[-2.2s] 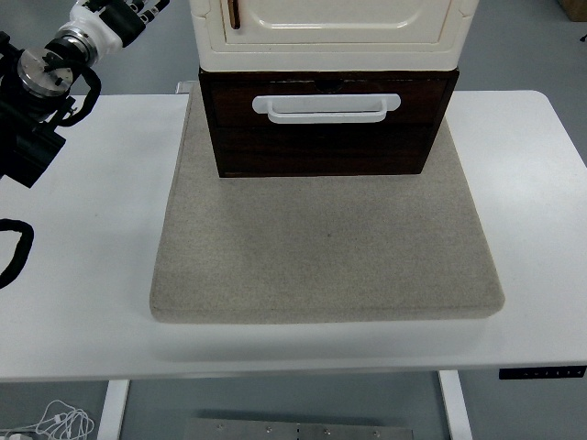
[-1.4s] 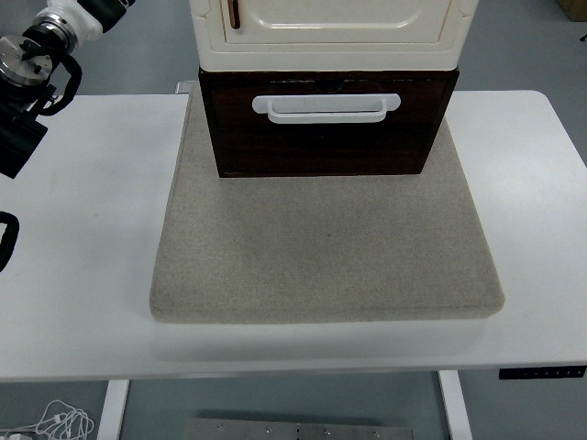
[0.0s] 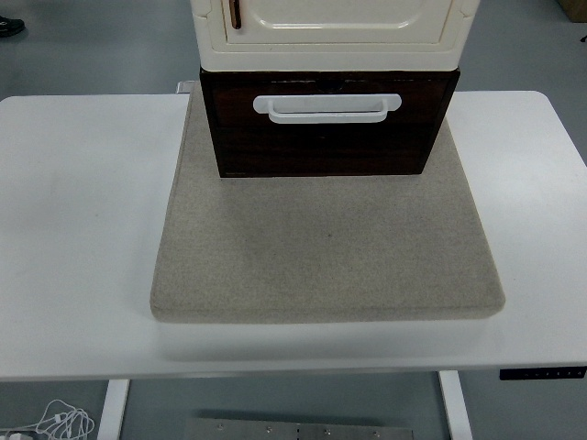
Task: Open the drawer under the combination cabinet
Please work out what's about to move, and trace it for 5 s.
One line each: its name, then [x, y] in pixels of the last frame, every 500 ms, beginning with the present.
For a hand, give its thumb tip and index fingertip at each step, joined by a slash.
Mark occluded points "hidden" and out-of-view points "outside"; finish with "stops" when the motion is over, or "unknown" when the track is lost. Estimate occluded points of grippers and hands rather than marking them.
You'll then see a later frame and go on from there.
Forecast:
black and white robot hand: outside outside [370, 103]/[437, 9] [344, 137]/[402, 60] [318, 155]/[360, 91] [324, 159]/[358, 93] [330, 159]/[358, 92] [325, 156]/[352, 92] [321, 156]/[349, 95] [319, 160]/[346, 100] [321, 169]/[348, 109]

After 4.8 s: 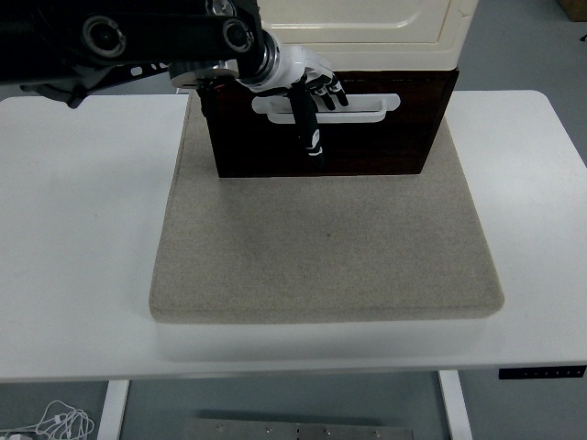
dark wooden drawer with white handle: [327, 104] [328, 106] [330, 112] [331, 117] [333, 122] [333, 125] [333, 127] stops
black and white robot hand: [318, 165]/[346, 104] [325, 176]/[351, 116] [326, 184]/[356, 124] [330, 193]/[367, 135] [331, 202]/[373, 146] [329, 206]/[376, 153] [329, 209]/[380, 159] [331, 214]/[386, 164] [333, 206]/[387, 155] [334, 180]/[382, 126] [334, 175]/[381, 123]

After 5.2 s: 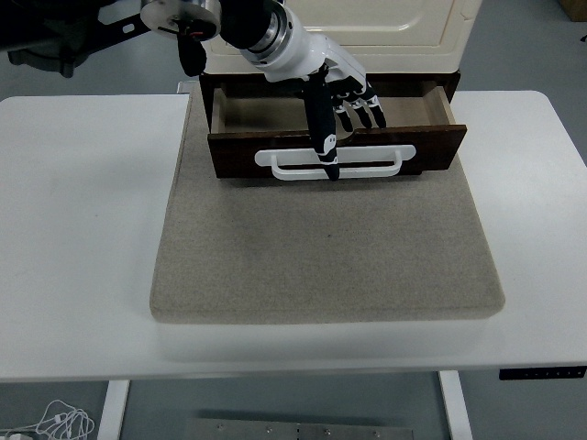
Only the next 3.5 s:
black and white robot hand: [334, 178]/[382, 126] [349, 156]/[405, 102] outside outside outside outside [123, 1]/[135, 4] [139, 3]/[149, 14]

